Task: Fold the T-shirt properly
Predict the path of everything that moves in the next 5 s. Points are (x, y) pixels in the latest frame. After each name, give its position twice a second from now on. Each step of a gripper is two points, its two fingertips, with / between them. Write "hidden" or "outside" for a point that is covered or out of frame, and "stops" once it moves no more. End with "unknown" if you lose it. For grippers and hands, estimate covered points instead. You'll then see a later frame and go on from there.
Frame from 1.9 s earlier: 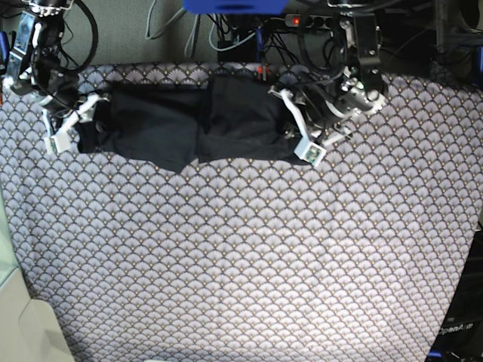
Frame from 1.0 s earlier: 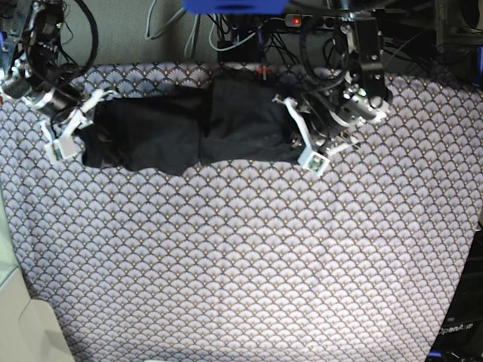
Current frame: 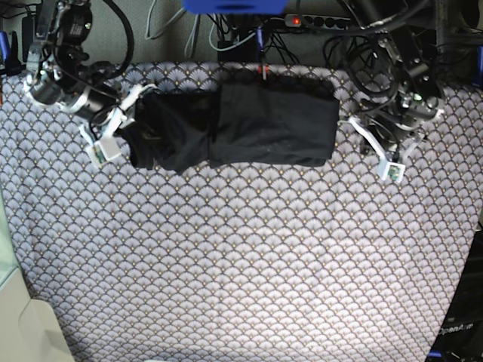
black T-shirt: (235, 127) (251, 129) (267, 132) (273, 131) (274, 130) (273, 130) (272, 130) (269, 130) (261, 130) (246, 130) (226, 130)
robot's left gripper: (361, 152)/(361, 152) (350, 149)/(350, 149) (346, 150)/(346, 150) (346, 149)/(346, 149) (347, 147)/(347, 147) (343, 170)/(343, 170) (320, 192)/(298, 187) (372, 181)/(355, 180) (395, 152)/(391, 152) (405, 141)/(401, 141) (406, 145)/(402, 145)
robot's right gripper: (160, 135)/(157, 137) (200, 144)/(198, 146) (269, 127)/(266, 131) (296, 114)/(293, 118) (297, 113)/(295, 116) (294, 113)/(292, 116) (293, 113)/(291, 117) (285, 113)/(283, 116) (249, 128)/(246, 131) (163, 153)/(160, 155) (140, 140)/(138, 142)

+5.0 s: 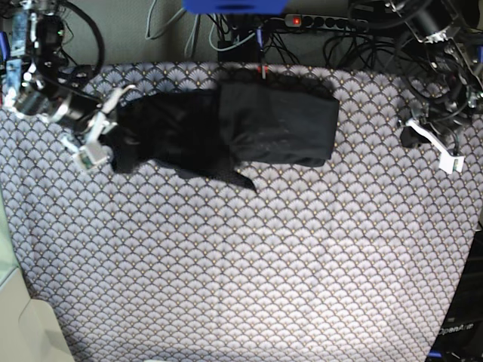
black T-shirt: (226, 130) (204, 134) stops
robot's right gripper: (140, 140)/(138, 142) (101, 139)/(98, 140) (100, 130)/(96, 132) (68, 133)/(51, 137) (113, 156)/(94, 166) (175, 158)/(158, 173) (196, 186)/(180, 199) (204, 190)/(188, 202) (203, 186)/(187, 196) (208, 177)/(193, 186) (204, 174)/(203, 175)

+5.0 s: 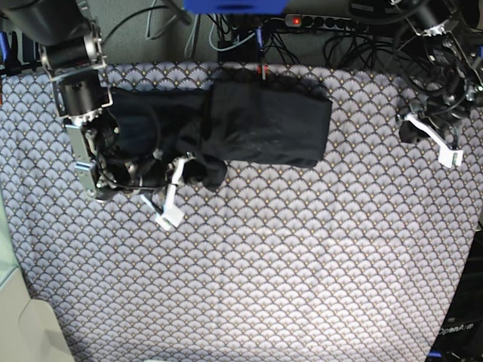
robot's right gripper: (204, 174)/(203, 175) (196, 180)/(195, 181) (166, 137)/(165, 138) (140, 114)/(139, 115) (105, 113)/(104, 113) (108, 96)/(107, 97) (78, 104)/(64, 107) (64, 124)/(44, 124) (72, 128)/(51, 126) (87, 129)/(66, 128) (87, 126)/(71, 125)

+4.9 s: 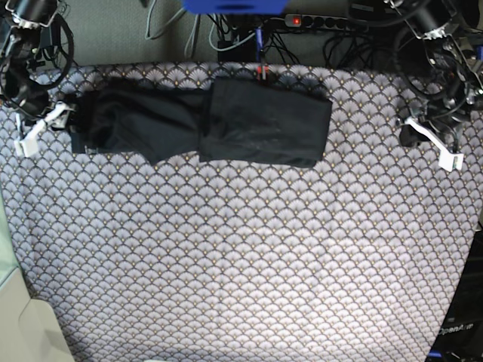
black T-shirt: (202, 122) (202, 122) (202, 122) (202, 122) (202, 122) (202, 122) (202, 121) (208, 121) (207, 122) (216, 130) (240, 129)
robot's right gripper: (87, 127)/(69, 126) (88, 123)/(72, 122) (91, 123)/(74, 123) (103, 130)/(85, 130) (92, 134)/(74, 134) (99, 124)/(81, 124) (104, 121)/(86, 121) (119, 117)/(103, 118) (114, 117)/(111, 117) (129, 150)/(124, 152) (196, 126)/(192, 130)

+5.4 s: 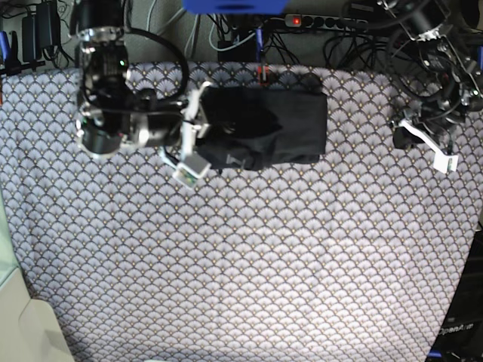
black T-shirt: (261, 126) (265, 127) (265, 126) (265, 124) (268, 123) (271, 123) (270, 124) (269, 124) (261, 127) (235, 139) (213, 143)
robot's left gripper: (399, 147)/(395, 147) (399, 142)/(395, 142) (398, 143)/(394, 143) (398, 142)/(394, 142) (398, 143)/(395, 143) (407, 138)/(403, 138) (403, 145)/(398, 144) (374, 102)/(374, 102) (324, 106)/(323, 106) (292, 137)/(292, 137) (301, 192)/(301, 192)
robot's right gripper: (244, 124)/(240, 129) (268, 126)/(258, 138) (303, 130)/(292, 150) (249, 148)/(248, 151) (254, 115)/(253, 116) (316, 129)/(315, 130) (225, 143)/(224, 145) (116, 153)/(115, 154) (121, 146)/(120, 147) (122, 141)/(121, 142) (123, 136)/(122, 137)

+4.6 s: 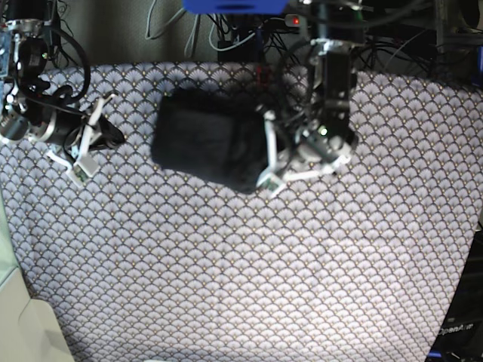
black T-shirt: (216, 141) (213, 144) (215, 142) (215, 141) (209, 144) (205, 155) (205, 160) stops
robot's left gripper: (275, 150)/(275, 150) (308, 179)/(307, 179) (302, 125)/(302, 124) (278, 139)/(277, 139) (253, 167)/(253, 167) (237, 207)/(237, 207) (337, 203)/(337, 203) (337, 180)/(337, 180) (237, 229)/(236, 229) (228, 218)/(228, 218) (217, 223)/(217, 223)
robot's right gripper: (122, 141)/(121, 142) (122, 137)/(121, 138) (131, 177)/(130, 178) (155, 141)/(154, 142) (162, 130)/(161, 131) (176, 97)/(175, 98) (126, 135)/(125, 136) (153, 186)/(152, 187) (170, 144)/(169, 145) (186, 143)/(185, 144) (201, 140)/(200, 141)

